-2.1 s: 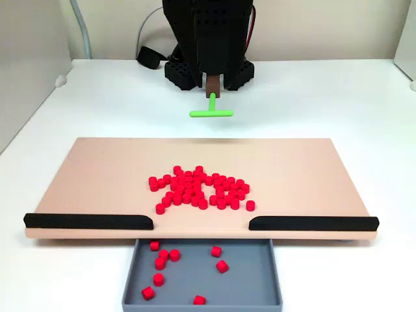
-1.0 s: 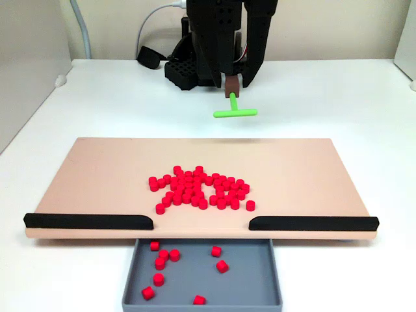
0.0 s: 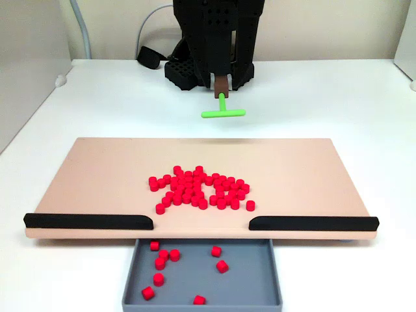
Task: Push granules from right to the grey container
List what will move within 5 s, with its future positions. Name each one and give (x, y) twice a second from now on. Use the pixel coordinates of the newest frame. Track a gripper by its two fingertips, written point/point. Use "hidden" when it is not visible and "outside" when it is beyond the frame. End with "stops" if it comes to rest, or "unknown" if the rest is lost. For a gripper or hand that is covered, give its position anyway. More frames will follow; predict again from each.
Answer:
green T-shaped pusher with brown handle: (222, 100) (204, 103) (152, 104) (127, 127) (111, 155) (100, 179) (104, 184) (108, 189) (113, 191) (119, 193) (127, 195)
red granule: (154, 187) (154, 187) (154, 187) (154, 187) (154, 187) (154, 187) (154, 187) (154, 187) (156, 187) (160, 188) (168, 189)
gripper: (211, 84)/(218, 84) (195, 90)/(202, 90) (132, 80)/(140, 80) (86, 116)/(91, 113) (63, 149)/(69, 145) (60, 175)/(66, 170) (64, 185)/(70, 181) (68, 187)/(73, 182) (76, 189)/(82, 183) (82, 190)/(88, 185) (89, 193)/(93, 188)

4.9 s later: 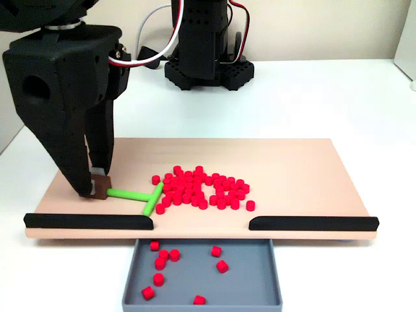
green T-shaped pusher with brown handle: (125, 194) (131, 196) (135, 197) (137, 199) (143, 202) (148, 205) (155, 210) (163, 207) (170, 198) (193, 96) (200, 79)
red granule: (160, 209) (164, 210) (169, 211) (171, 211) (175, 213) (181, 218) (187, 223) (184, 255) (175, 304) stops
red granule: (166, 202) (167, 202) (171, 203) (173, 204) (179, 208) (185, 212) (193, 218) (198, 237) (202, 264) stops
red granule: (177, 200) (177, 200) (180, 201) (182, 203) (189, 206) (196, 212) (203, 216) (205, 218) stops
red granule: (166, 189) (172, 190) (177, 191) (179, 192) (185, 194) stops
red granule: (203, 204) (203, 204) (205, 205) (207, 206) (211, 207) stops
gripper: (89, 193)/(94, 187) (94, 195)/(99, 190) (97, 196)/(102, 190) (99, 196)/(104, 191) (104, 197)/(110, 191) (111, 197)/(117, 193) (120, 199)/(128, 194) (131, 199)/(139, 196) (155, 180)/(164, 180) (184, 82)/(192, 82) (192, 65)/(199, 66)

